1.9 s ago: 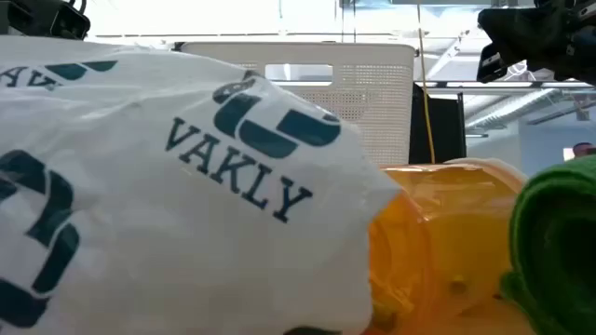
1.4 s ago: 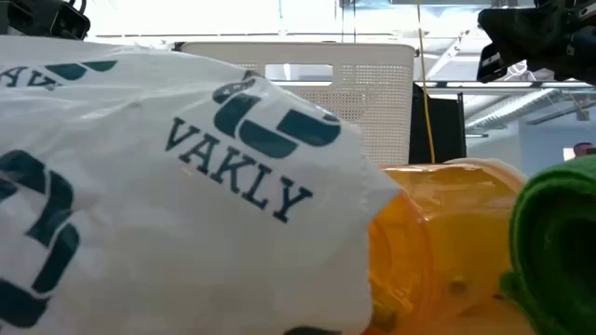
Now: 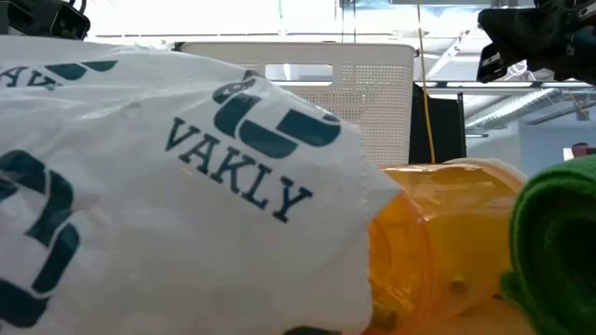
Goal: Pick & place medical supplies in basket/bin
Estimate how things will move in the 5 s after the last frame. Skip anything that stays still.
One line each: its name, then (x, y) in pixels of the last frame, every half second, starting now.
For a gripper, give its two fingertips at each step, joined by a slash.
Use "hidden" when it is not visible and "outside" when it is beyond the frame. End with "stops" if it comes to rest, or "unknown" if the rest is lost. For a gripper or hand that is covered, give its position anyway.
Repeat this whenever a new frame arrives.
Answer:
left gripper: (86, 28)/(80, 22) (86, 28)/(80, 22) (86, 28)/(80, 22) (88, 31)/(82, 25) (95, 37)/(88, 32) stops
right gripper: (479, 20)/(482, 13) (479, 20)/(482, 13) (479, 20)/(482, 13) (478, 15)/(482, 9) (478, 5)/(482, 0) (459, 30)/(501, 15) (440, 55)/(519, 29) (472, 146)/(565, 131) (512, 217)/(577, 212) (463, 116)/(501, 95) (411, 5)/(428, 0)

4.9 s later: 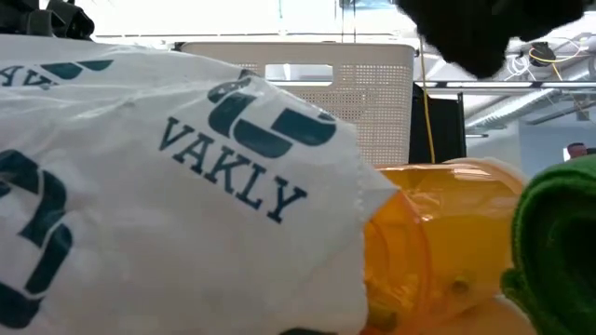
right gripper: (400, 6)/(419, 0) (454, 2)/(462, 0) outside (337, 19)/(343, 17) (315, 58)/(321, 56) (289, 107)/(295, 104) (284, 150)/(293, 147) (277, 136)/(308, 132) outside outside outside

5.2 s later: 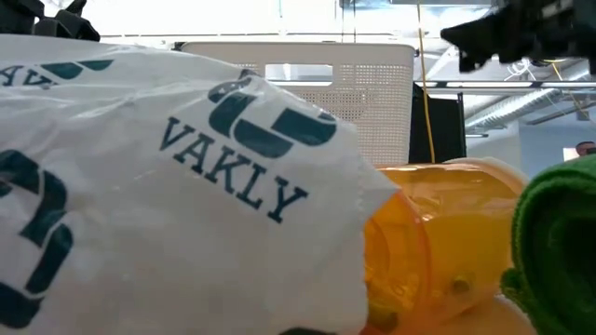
white VAKLY plastic packet: (162, 194) (162, 194) (162, 194) (162, 194) (162, 194) (162, 203) (163, 212) (107, 131) (52, 50) (36, 16) (81, 51)
left gripper: (97, 40)/(90, 34) (98, 40)/(91, 34) (121, 35)/(130, 11) outside outside outside (65, 140)/(158, 121) outside outside outside (97, 7)/(101, 13)
right gripper: (441, 35)/(443, 31) (444, 61)/(447, 56) (442, 65)/(445, 60) (441, 67)/(444, 61) (440, 69)/(442, 63) (439, 75)/(441, 69) stops

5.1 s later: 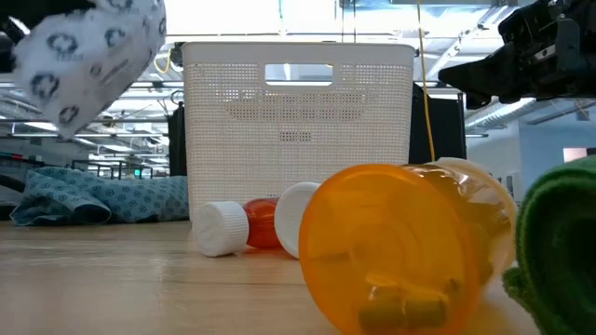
white VAKLY plastic packet: (89, 58) (140, 2) (214, 4) (291, 63) hidden hidden hidden hidden hidden hidden hidden
left gripper: (97, 7)/(101, 13) outside outside (287, 37)/(281, 33) (293, 74)/(287, 71) (300, 111)/(294, 108) (303, 148)/(296, 145) (311, 168)/(284, 166) (315, 167)/(281, 154) outside outside
right gripper: (438, 77)/(441, 72) (439, 61)/(441, 55) (438, 69)/(441, 63) (436, 74)/(439, 69) (435, 79)/(437, 74) (434, 85)/(436, 79) (434, 84)/(436, 79) (434, 81)/(437, 75) stops

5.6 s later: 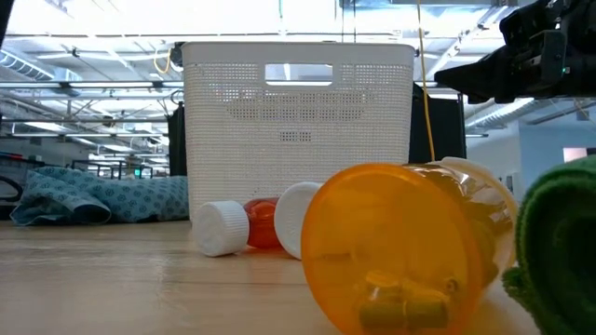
right gripper: (434, 79)/(437, 73) (434, 78)/(437, 72) (434, 77)/(437, 72) (434, 77)/(437, 72) (434, 77)/(437, 72) (433, 26)/(436, 21) outside outside outside outside outside

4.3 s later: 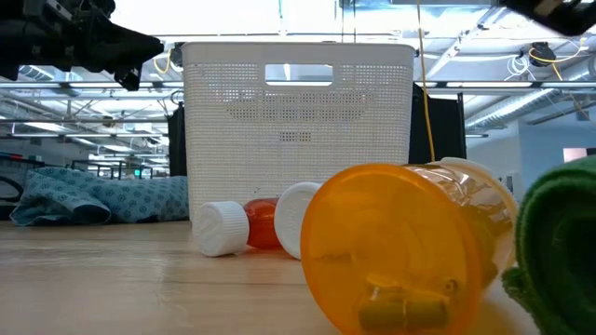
orange pill bottle with white cap: (408, 248) (408, 248) (408, 248) (372, 246) (374, 246) (385, 246) (397, 246) (397, 246) (398, 246) (400, 246) (407, 246)
rolled green towel: (572, 248) (577, 251) (589, 256) (550, 105) hidden hidden hidden hidden hidden (460, 2) (439, 3)
left gripper: (165, 47)/(162, 43) (164, 51)/(161, 46) (163, 58)/(159, 51) (163, 58)/(159, 51) (163, 60)/(159, 54) (162, 64)/(159, 58) (162, 67)/(159, 62) (163, 69)/(161, 64) (165, 70)/(163, 66) (166, 72)/(164, 67) (166, 76)/(164, 71)
right gripper: outside outside (570, 237)/(594, 242) (518, 86)/(594, 95) outside outside outside outside outside (456, 2)/(464, 0) (438, 3)/(447, 0)

